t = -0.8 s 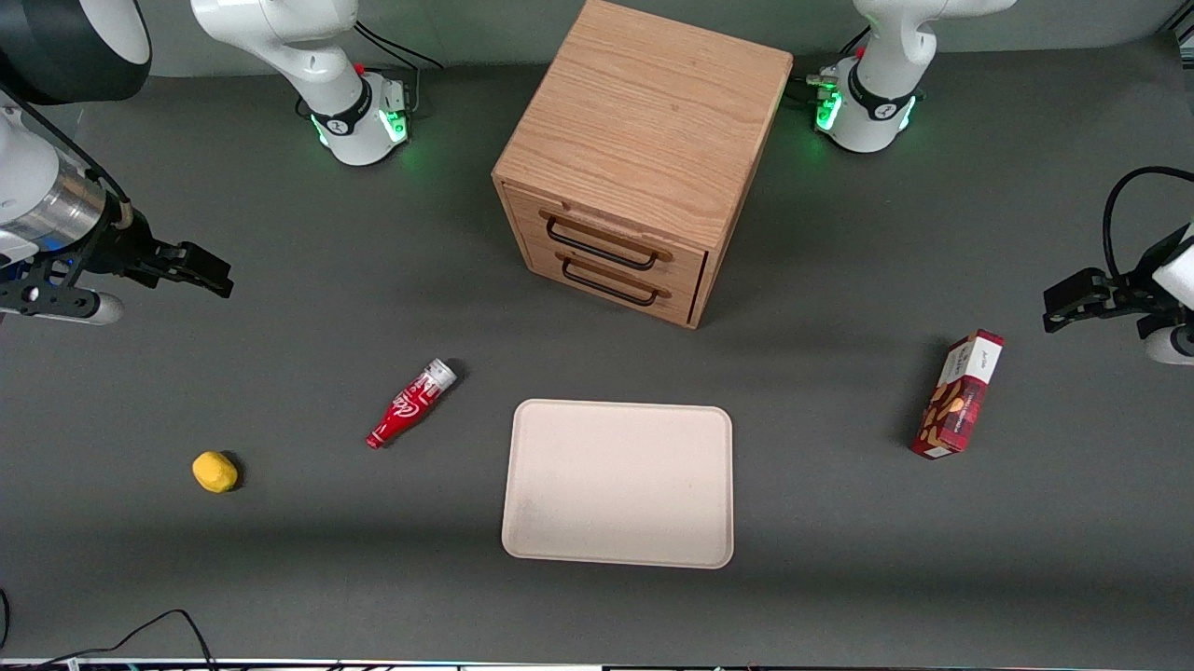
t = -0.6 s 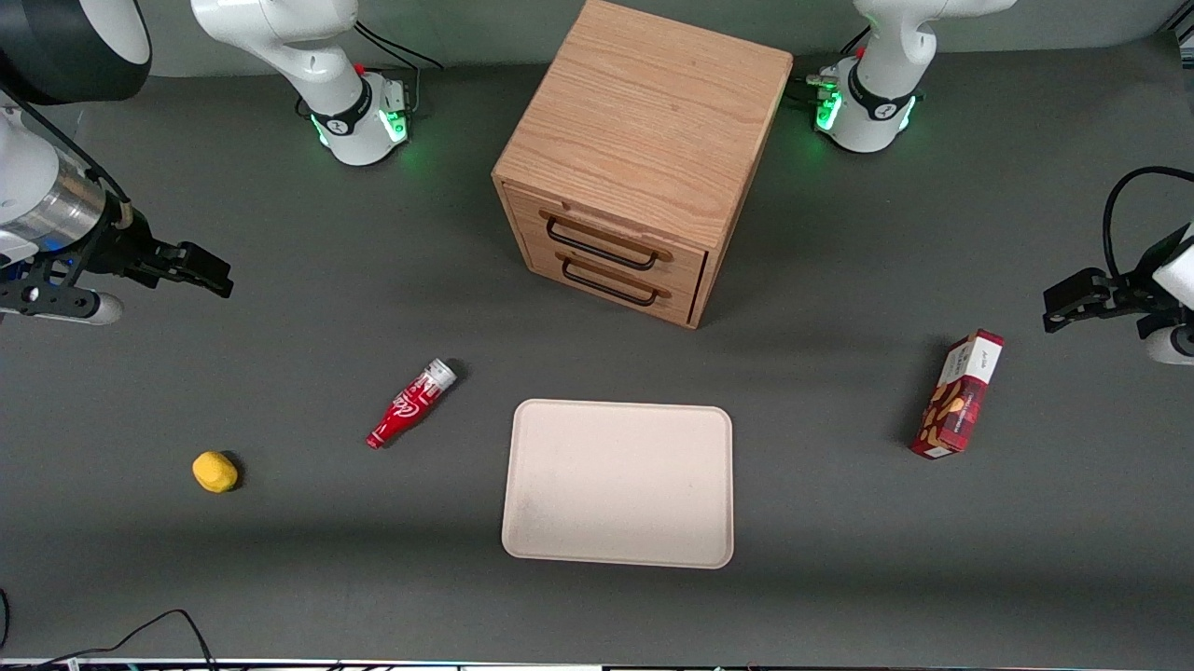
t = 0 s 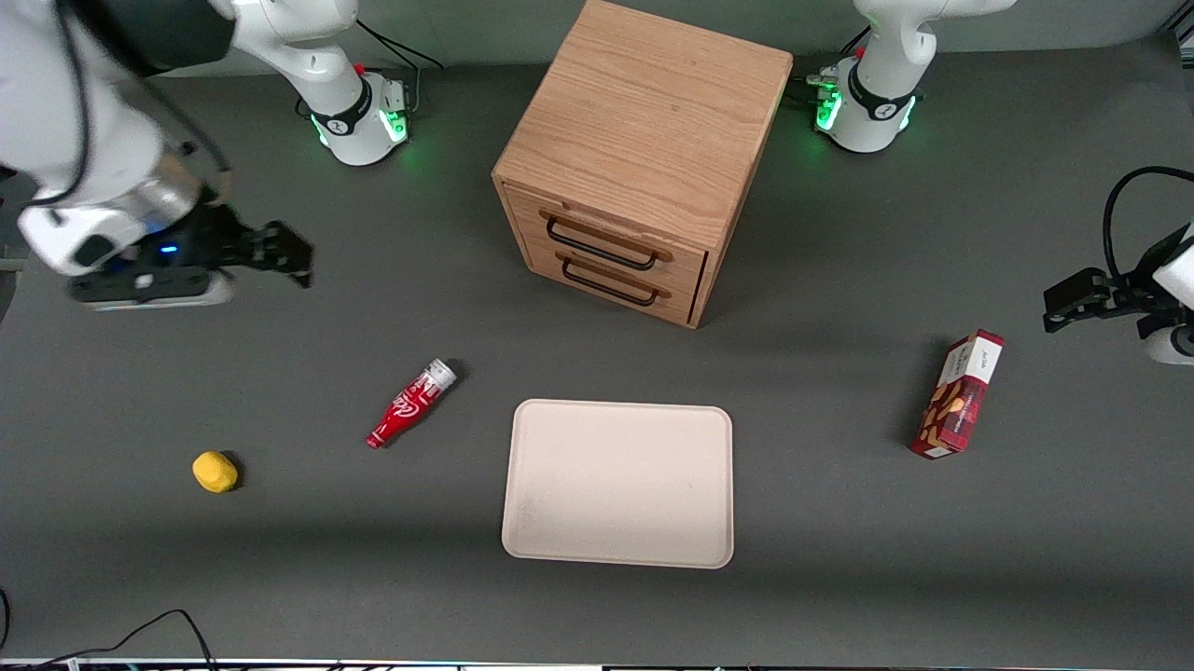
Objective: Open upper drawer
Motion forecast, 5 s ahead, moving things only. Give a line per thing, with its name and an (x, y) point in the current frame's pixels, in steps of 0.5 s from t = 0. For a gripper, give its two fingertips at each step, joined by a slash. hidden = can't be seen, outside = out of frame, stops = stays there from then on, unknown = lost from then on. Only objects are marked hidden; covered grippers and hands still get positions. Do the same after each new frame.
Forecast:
wooden upper drawer with black handle: (636, 173) (636, 173) (636, 173) (636, 173) (636, 174) (631, 184) (623, 200) (601, 249) (582, 290) (574, 306) (574, 308)
gripper: (235, 287)/(308, 282) (447, 248)/(512, 216) (540, 257)/(595, 218) (554, 279)/(594, 230) (561, 290)/(596, 240) (575, 303)/(605, 252) (550, 342)/(579, 290) (513, 400)/(544, 346) (483, 444)/(520, 391) (475, 461)/(513, 408) (482, 463)/(522, 411)

